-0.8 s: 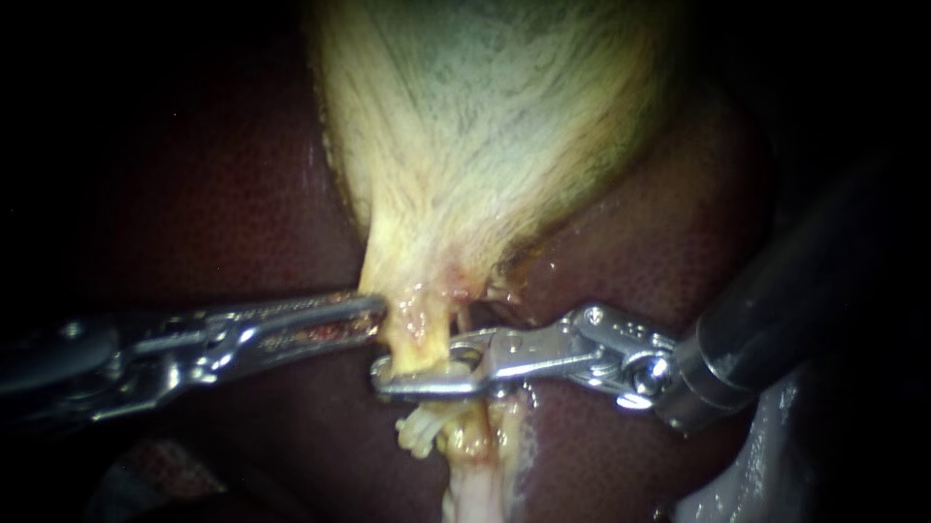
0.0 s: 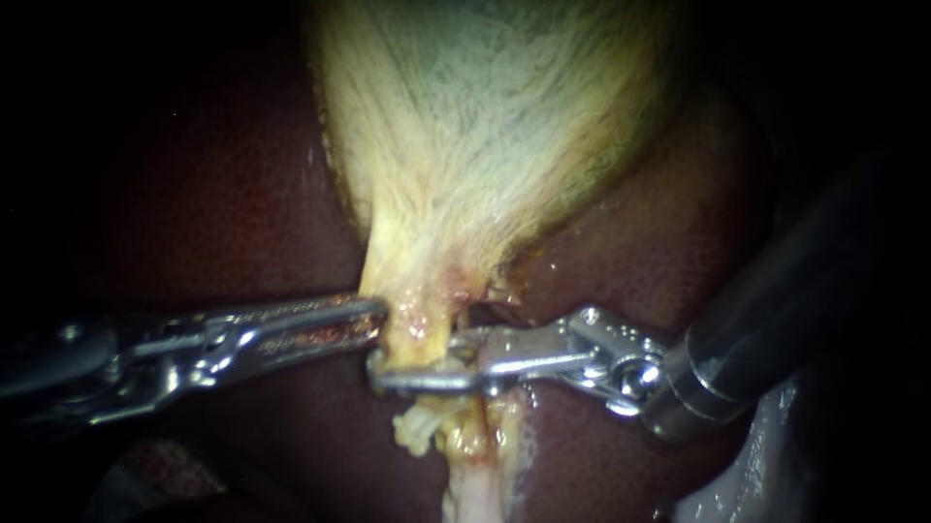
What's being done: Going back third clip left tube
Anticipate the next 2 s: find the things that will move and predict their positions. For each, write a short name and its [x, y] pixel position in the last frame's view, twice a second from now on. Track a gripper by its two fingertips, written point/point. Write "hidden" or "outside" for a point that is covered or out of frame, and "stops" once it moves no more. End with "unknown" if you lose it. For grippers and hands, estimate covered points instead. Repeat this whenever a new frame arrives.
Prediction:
right gripper: [374, 382]/[377, 362] [397, 400]/[399, 352] [448, 401]/[446, 334] [527, 384]/[519, 311] [561, 381]/[553, 305]

